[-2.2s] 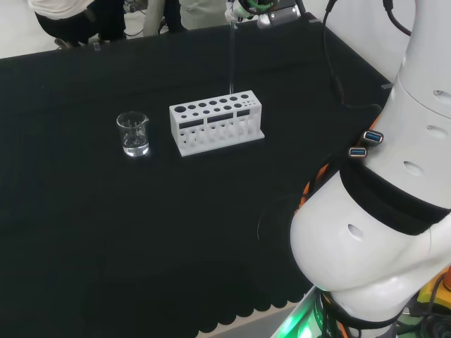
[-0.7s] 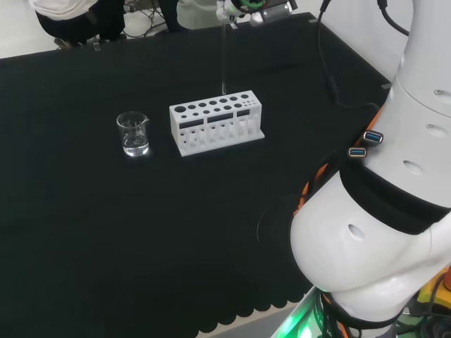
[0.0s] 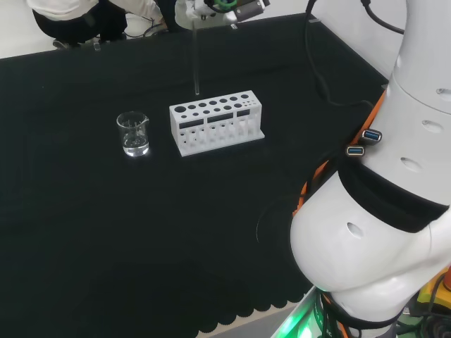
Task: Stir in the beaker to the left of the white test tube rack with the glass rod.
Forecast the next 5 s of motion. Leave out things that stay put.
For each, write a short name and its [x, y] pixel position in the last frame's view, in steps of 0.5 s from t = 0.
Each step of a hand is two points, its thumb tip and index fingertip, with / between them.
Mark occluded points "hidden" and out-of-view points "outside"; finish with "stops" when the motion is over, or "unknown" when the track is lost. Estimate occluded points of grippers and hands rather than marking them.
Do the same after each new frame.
glass rod: [195, 45] [170, 41] [150, 41] [137, 42] [129, 46] [127, 51] [128, 56] [128, 61] [129, 72] [130, 84] [131, 96]
five-fingered robot hand: [197, 17]/[191, 15] [170, 12]/[164, 11] [150, 12]/[143, 11] [136, 13]/[130, 12] [128, 17]/[122, 16] [127, 22]/[120, 22] [128, 29]/[122, 29] [129, 35]/[122, 35] [130, 47]/[123, 47] [131, 60]/[124, 60] [133, 73]/[125, 73]

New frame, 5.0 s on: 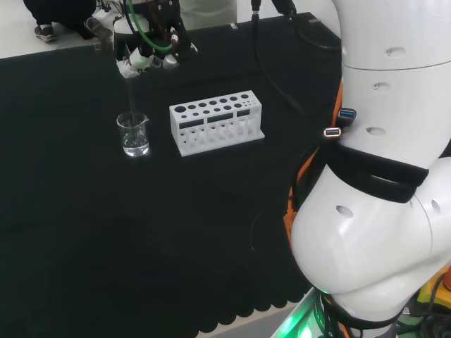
glass rod: [131, 96] [129, 93] [126, 91] [134, 89] [133, 92] [125, 90] [127, 89] [132, 92] [126, 95] [120, 92] [131, 91]
five-fingered robot hand: [133, 73]/[125, 73] [130, 70]/[123, 70] [127, 67]/[120, 67] [135, 65]/[129, 64] [134, 68]/[127, 68] [127, 67]/[120, 67] [129, 64]/[122, 64] [133, 68]/[126, 68] [127, 72]/[120, 72] [120, 69]/[113, 69] [132, 67]/[124, 67]

